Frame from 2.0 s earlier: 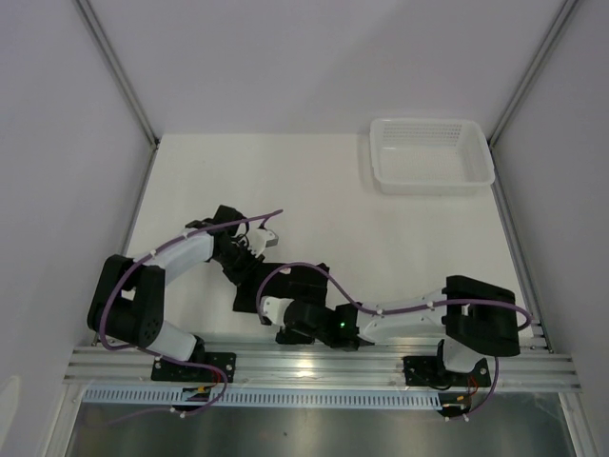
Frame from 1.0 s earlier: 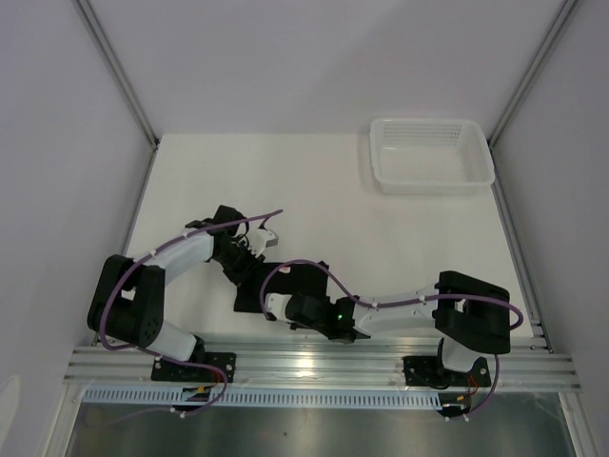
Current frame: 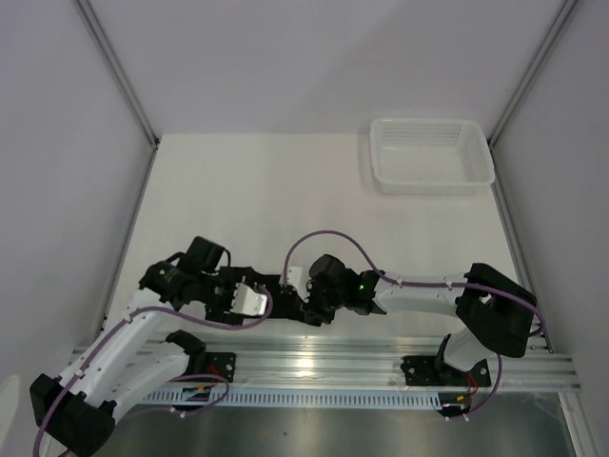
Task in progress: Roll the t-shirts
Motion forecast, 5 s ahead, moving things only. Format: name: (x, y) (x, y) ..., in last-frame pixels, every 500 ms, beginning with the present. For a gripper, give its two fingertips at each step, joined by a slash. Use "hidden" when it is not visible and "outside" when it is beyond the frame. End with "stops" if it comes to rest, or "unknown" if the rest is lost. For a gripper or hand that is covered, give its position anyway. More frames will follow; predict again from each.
black t-shirt: (277, 297) (277, 299) (279, 311) (277, 308) (277, 305) (276, 303) (276, 301) stops
robot's left gripper: (243, 286)/(236, 315) (246, 296)/(242, 314) (241, 305)/(241, 305) (242, 300)/(242, 300) (244, 299)/(244, 299) (245, 296)/(244, 299) (246, 291)/(247, 296) (245, 274)/(247, 284) (253, 272)/(254, 277) (248, 279)/(249, 282) (242, 269)/(245, 274)
robot's right gripper: (306, 318)/(306, 318) (304, 318)/(304, 318) (307, 325)/(307, 325) (309, 310)/(310, 308) (320, 289)/(328, 280) (296, 297)/(296, 296) (297, 294)/(297, 294) (302, 296)/(302, 296) stops

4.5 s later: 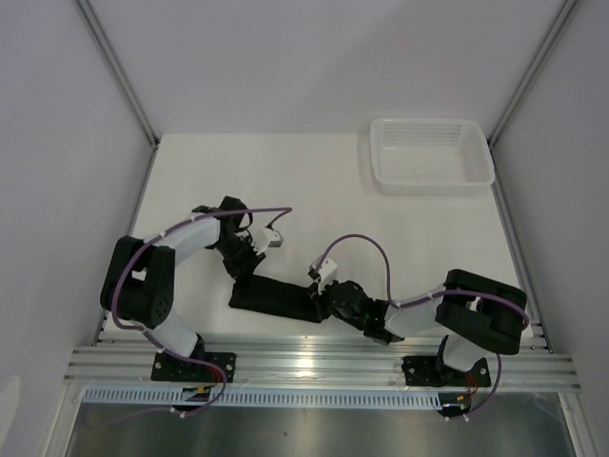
robot's left gripper: (247, 280)/(248, 283) (243, 266)/(247, 272) (251, 289)/(254, 293) (252, 288)/(255, 292) (251, 286)/(254, 290) (251, 285)/(254, 290) (251, 285)/(254, 290) (251, 285)/(254, 290) (250, 280)/(253, 285) (248, 266)/(252, 272) (246, 266)/(250, 274)
robot's right gripper: (305, 295)/(305, 295) (304, 295)/(305, 294) (293, 298)/(299, 288) (278, 318)/(282, 296) (285, 316)/(292, 291) (293, 316)/(301, 291) (285, 318)/(290, 291) (285, 307)/(288, 290) (287, 304)/(288, 298) (287, 303)/(288, 299) (291, 301)/(292, 297)

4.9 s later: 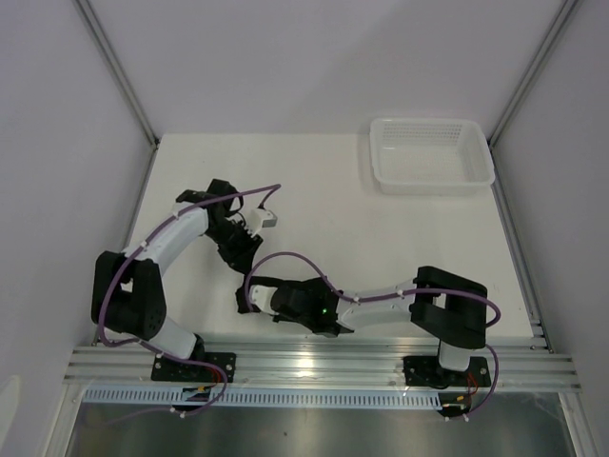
black t-shirt: (283, 295) (284, 295) (286, 294) (298, 287) (325, 271) (343, 260) (346, 257) (347, 256) (342, 265) stops
robot's left gripper: (245, 267)/(250, 274) (237, 280)/(238, 299) (239, 283)/(242, 305) (237, 264)/(245, 284) (235, 259)/(244, 278) (236, 257)/(244, 276) (236, 255)/(245, 274) (236, 255)/(245, 274) (236, 255)/(245, 275) (274, 262)/(271, 286) (305, 248)/(297, 274)
robot's right gripper: (291, 301)/(292, 297) (291, 301)/(292, 298) (291, 301)/(292, 298) (300, 297)/(302, 293) (328, 278)/(330, 275) (352, 262)/(354, 259) (359, 252)/(362, 249) (358, 258)/(361, 255) (348, 272)/(350, 269) (345, 276)/(347, 273) (344, 279)/(346, 276)

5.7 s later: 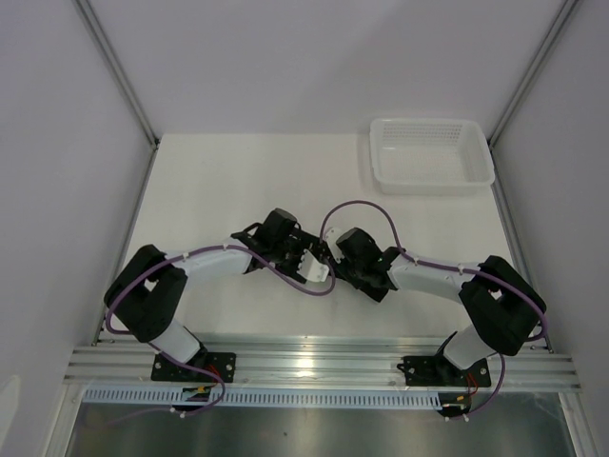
robot's left gripper: (310, 243)/(302, 266) (284, 239)/(286, 263) (279, 236)/(296, 240) (292, 253)/(311, 250) (297, 259)/(316, 256) (304, 262)/(306, 262) stops
robot's right gripper: (349, 278)/(351, 275) (345, 276)/(347, 274) (345, 272)/(347, 269) (344, 273)/(346, 270) (343, 276)/(344, 272) (342, 277)/(343, 274) (336, 290)/(346, 264) (354, 245)/(382, 241) (370, 271)/(394, 283) (365, 268)/(377, 274) (371, 271)/(373, 272)

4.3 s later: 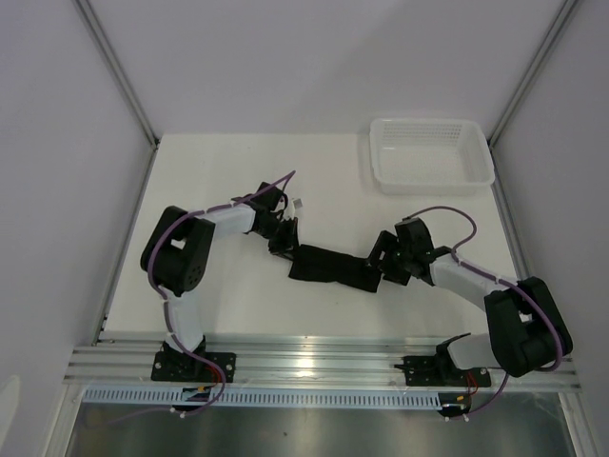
black t-shirt: (335, 268) (334, 268) (335, 266) (337, 258) (340, 244) (352, 206) (376, 169) (388, 160) (387, 159) (379, 163) (373, 172)
white plastic basket: (431, 156) (431, 156) (431, 156) (431, 156) (431, 156) (431, 156) (431, 156) (431, 156) (431, 156) (422, 157) (415, 166)
robot's left gripper: (302, 262)/(302, 262) (302, 261)/(302, 261) (301, 260)/(301, 260) (304, 249)/(304, 249) (307, 237)/(307, 237) (317, 202)/(317, 202) (351, 164)/(351, 164) (372, 158)/(372, 158) (371, 158)/(371, 158) (363, 157)/(363, 157) (359, 164)/(359, 164)
robot's right gripper: (364, 266)/(383, 276) (371, 271)/(374, 273) (371, 271)/(373, 272) (374, 263)/(376, 264) (377, 248)/(379, 248) (388, 212)/(389, 212) (410, 171)/(412, 172) (421, 155)/(423, 155) (412, 157)/(413, 158) (391, 170)/(393, 170) (384, 182)/(386, 182)

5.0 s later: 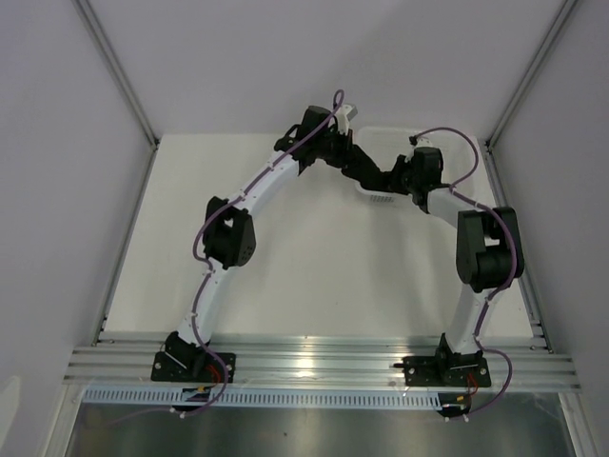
black t-shirt: (373, 172) (385, 169) (407, 177) (405, 182) (403, 186) stops
robot's left gripper: (359, 164)/(359, 164) (365, 162)/(365, 162) (385, 171)/(385, 171) (382, 176)/(382, 176) (375, 181)/(378, 180) (373, 176)/(378, 175) (370, 172)/(376, 173) (364, 153)/(371, 155) (304, 144)/(314, 148) (233, 150)/(253, 157) (162, 217)/(192, 219)
robot's right gripper: (385, 181)/(386, 181) (407, 172)/(409, 173) (438, 176)/(440, 176) (438, 185)/(439, 185) (436, 188)/(437, 188) (435, 189)/(437, 189) (434, 179)/(450, 183) (439, 174)/(439, 174) (436, 187)/(436, 187) (458, 142)/(491, 148) (514, 194)/(547, 213)

